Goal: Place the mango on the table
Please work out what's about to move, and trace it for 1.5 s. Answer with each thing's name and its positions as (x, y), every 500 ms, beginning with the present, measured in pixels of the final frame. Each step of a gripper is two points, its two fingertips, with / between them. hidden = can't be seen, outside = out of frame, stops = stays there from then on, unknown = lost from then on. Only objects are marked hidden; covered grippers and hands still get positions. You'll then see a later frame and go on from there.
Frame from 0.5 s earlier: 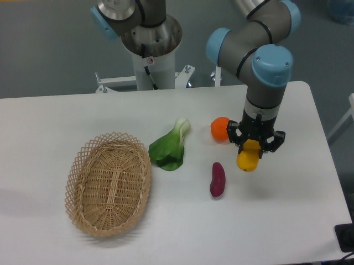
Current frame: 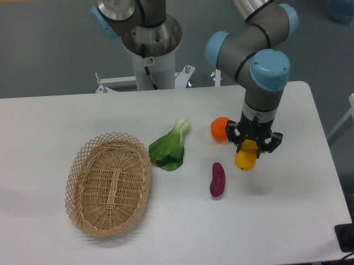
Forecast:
yellow mango: (247, 155) (252, 153) (256, 148) (262, 147)
gripper: (257, 155)/(239, 150) (263, 157)/(247, 150) (266, 151)/(251, 142) (277, 152)/(251, 138)

